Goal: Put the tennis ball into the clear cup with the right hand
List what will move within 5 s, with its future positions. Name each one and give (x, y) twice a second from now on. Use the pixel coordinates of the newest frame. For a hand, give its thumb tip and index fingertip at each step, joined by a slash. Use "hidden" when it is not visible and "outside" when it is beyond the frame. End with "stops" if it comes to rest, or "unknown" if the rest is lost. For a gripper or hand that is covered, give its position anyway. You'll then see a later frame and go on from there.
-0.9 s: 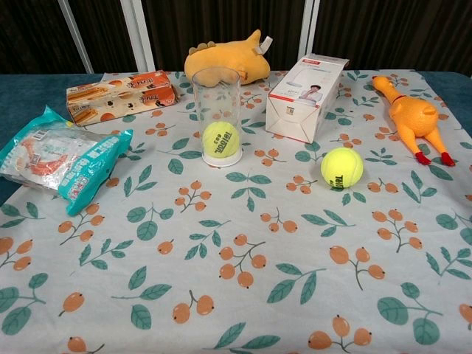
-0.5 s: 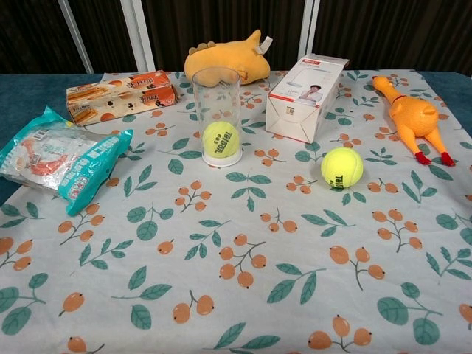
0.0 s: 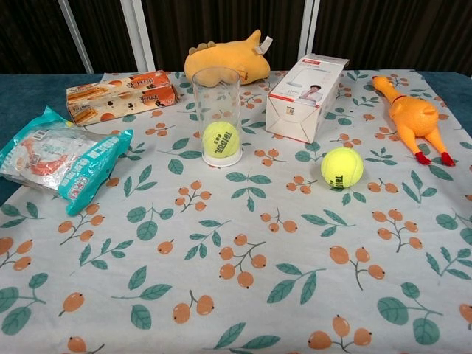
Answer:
yellow tennis ball: (342, 167) (342, 167) (342, 167) (342, 167) (342, 167) (340, 170) (337, 110) (303, 21) (227, 23) (216, 72) (217, 108)
five-fingered robot hand: outside outside outside (377, 199)/(353, 126) (344, 198)/(328, 140) (330, 187)/(324, 156) (326, 127)/(321, 97) (289, 37)/(289, 9) (212, 34)/(213, 10) (205, 73)/(202, 41) (213, 69)/(212, 18)

